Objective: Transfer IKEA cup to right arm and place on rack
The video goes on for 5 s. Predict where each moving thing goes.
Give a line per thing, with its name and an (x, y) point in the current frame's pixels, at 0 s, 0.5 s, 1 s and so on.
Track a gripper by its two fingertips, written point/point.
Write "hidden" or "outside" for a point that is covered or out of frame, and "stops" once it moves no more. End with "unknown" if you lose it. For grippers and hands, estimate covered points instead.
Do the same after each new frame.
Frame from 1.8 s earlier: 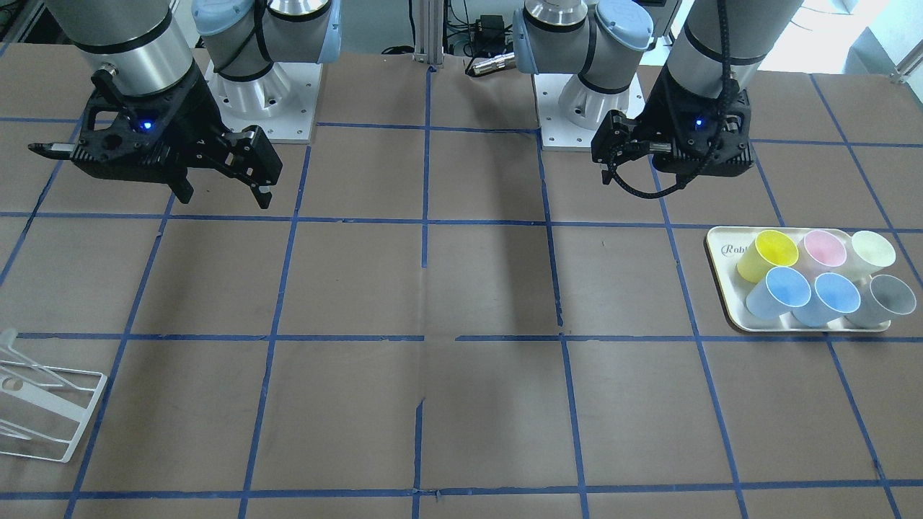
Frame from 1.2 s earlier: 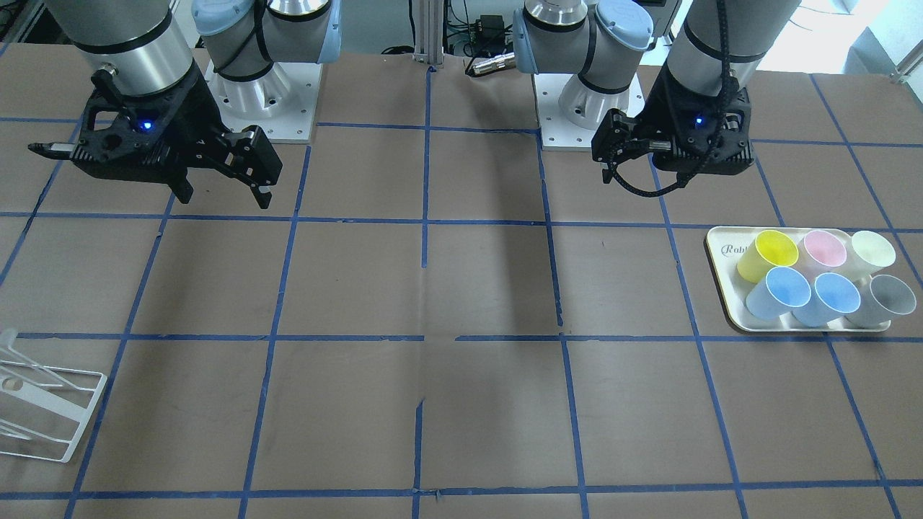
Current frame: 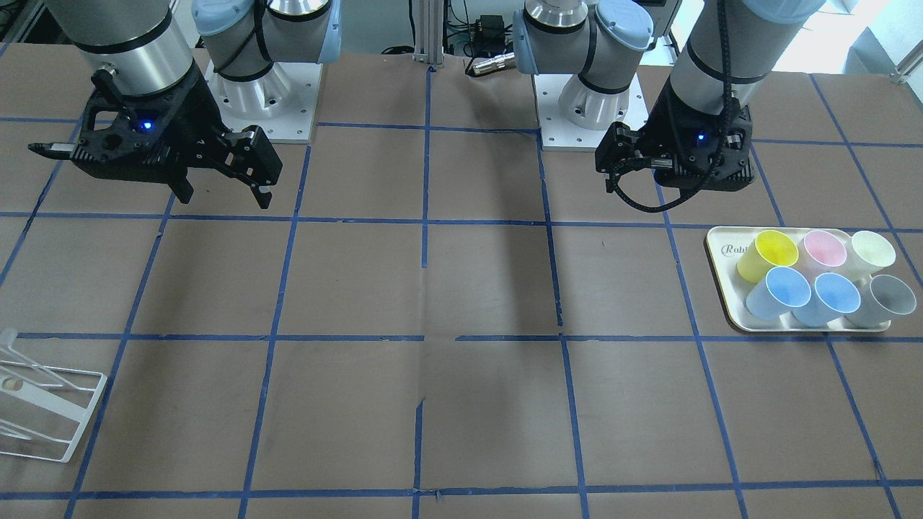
robot's left gripper: (678, 194)/(611, 190) (734, 219)/(667, 210) (809, 248)/(744, 228) (848, 280)/(789, 251) (849, 304)/(798, 267) (847, 322)/(801, 283) (834, 327)/(792, 288) (826, 330)/(787, 290) (819, 330)/(782, 293) (807, 326)/(781, 298) (784, 310)/(782, 307)

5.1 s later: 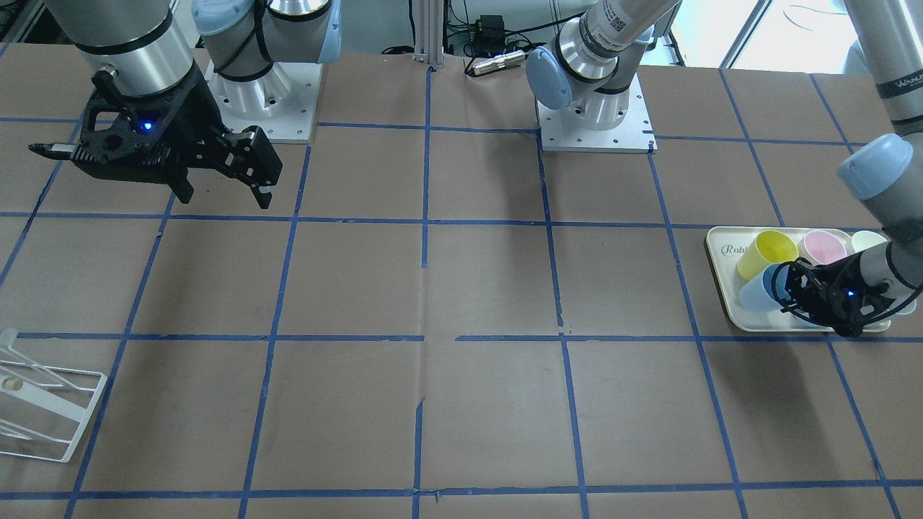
light blue plastic cup: (767, 290) (754, 281) (723, 268) (639, 244) (555, 220) (485, 210) (433, 207) (381, 204) (355, 204) (338, 205) (337, 209)
robot's left gripper: (781, 307)/(780, 306) (780, 292)/(779, 291) (743, 289)/(742, 288) (644, 270)/(643, 270) (558, 229)/(558, 229) (481, 217)/(481, 216) (408, 204)/(408, 204) (379, 204)/(379, 204) (357, 206)/(357, 206) (342, 205)/(342, 205) (339, 206)/(339, 206)
robot's right gripper: (264, 203)/(192, 198) (264, 203)/(192, 198) (264, 203)/(192, 199) (266, 205)/(197, 208) (232, 202)/(182, 211) (218, 176)/(193, 206) (233, 159)/(238, 205) (232, 153)/(255, 201) (267, 147)/(287, 195) (268, 155)/(289, 206) (267, 162)/(289, 213)

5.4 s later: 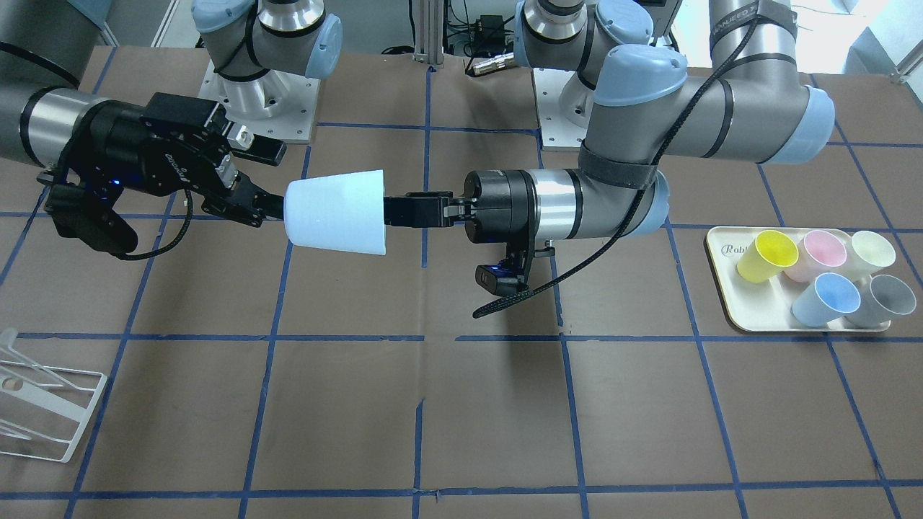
light blue plastic cup: (336, 212) (335, 212) (335, 211) (335, 211) (335, 211) (333, 212) (330, 216) (296, 230) (189, 268) (82, 306) (23, 327)
robot's left gripper: (339, 211)/(339, 211) (339, 213)/(339, 213) (338, 212)/(338, 212) (338, 211)/(338, 212) (338, 211)/(337, 211) (338, 209)/(337, 210) (363, 207)/(365, 217) (450, 211)/(459, 226) (563, 188)/(544, 188) (682, 184)/(630, 185) (711, 188)/(650, 198)
robot's right gripper: (284, 157)/(304, 211) (292, 166)/(309, 219) (293, 169)/(310, 221) (300, 185)/(313, 225) (303, 188)/(314, 223) (303, 188)/(314, 223) (299, 187)/(309, 223) (290, 203)/(287, 234) (214, 269)/(183, 282) (84, 290)/(33, 296) (3, 306)/outside

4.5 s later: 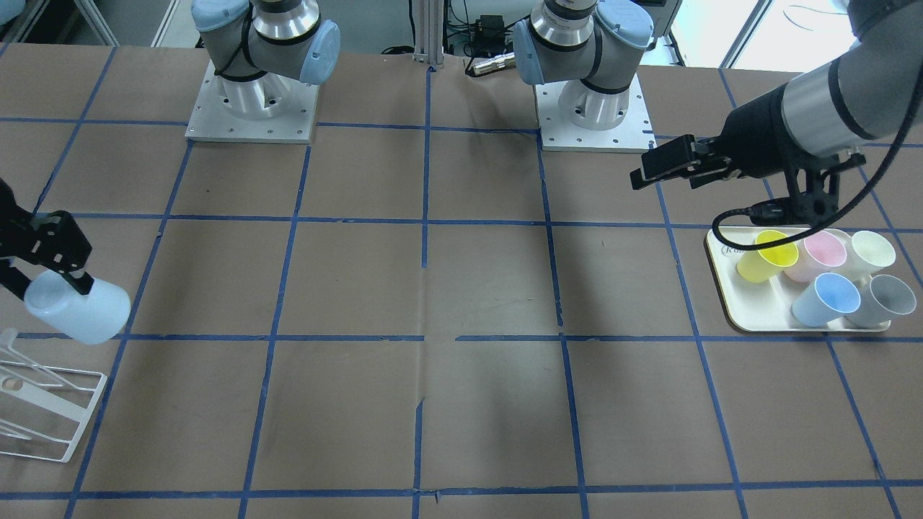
light blue plastic cup: (78, 307) (21, 328) (15, 337) (19, 342) (25, 344) (30, 345) stops
robot's left gripper: (686, 183)/(633, 184) (709, 190)/(648, 200) (661, 194)/(599, 200) (635, 195)/(571, 194) (638, 195)/(574, 192) (646, 195)/(582, 193) (648, 195)/(583, 192) (663, 200)/(598, 196) stops
robot's right gripper: (78, 290)/(26, 296) (2, 307)/outside (6, 314)/outside (12, 321)/outside (15, 322)/outside (4, 310)/outside (14, 238)/outside (114, 201)/(33, 208) (245, 195)/(167, 196) (263, 191)/(186, 193) (256, 194)/(179, 191)

